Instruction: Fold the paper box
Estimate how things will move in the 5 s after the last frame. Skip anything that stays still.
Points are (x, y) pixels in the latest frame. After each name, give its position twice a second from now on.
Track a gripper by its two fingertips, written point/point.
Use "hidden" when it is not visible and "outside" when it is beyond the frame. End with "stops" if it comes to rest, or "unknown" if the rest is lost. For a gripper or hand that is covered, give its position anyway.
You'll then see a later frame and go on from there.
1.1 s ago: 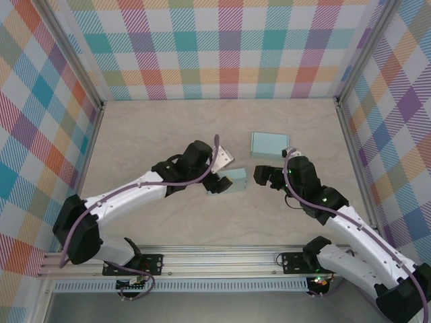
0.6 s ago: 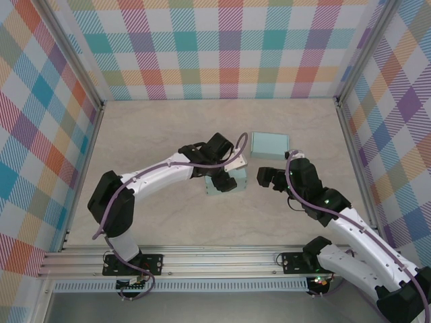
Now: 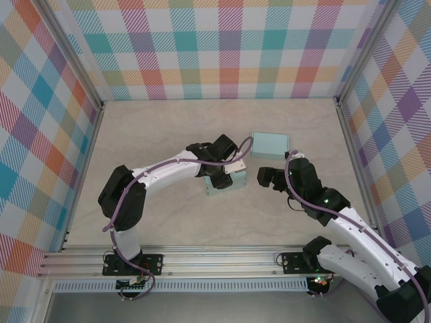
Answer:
light blue paper box: (226, 182) (220, 170) (218, 154) (223, 147) stops
robot's left gripper: (222, 172)/(227, 182) (218, 166)/(220, 173) (215, 146)/(217, 153) (219, 138)/(222, 157) (207, 137)/(216, 156) (137, 151)/(166, 154) (116, 173)/(143, 167) (115, 176)/(140, 169) (126, 167)/(150, 164) (127, 164)/(152, 162) (128, 164)/(152, 162)
robot's right gripper: (262, 171)/(286, 173) (264, 171)/(288, 173) (267, 170)/(291, 173) (269, 170)/(293, 174) (269, 169)/(294, 173) (273, 170)/(299, 170) (285, 166)/(311, 166) (290, 163)/(315, 163) (288, 161)/(312, 161) (283, 160)/(305, 158) (281, 154)/(303, 152)

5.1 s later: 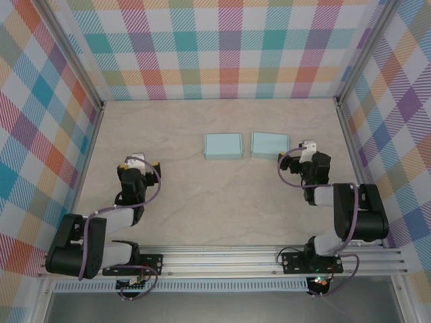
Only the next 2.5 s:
robot's left gripper: (128, 164)/(152, 163) (127, 164)/(151, 161) (141, 159)/(163, 159) stops

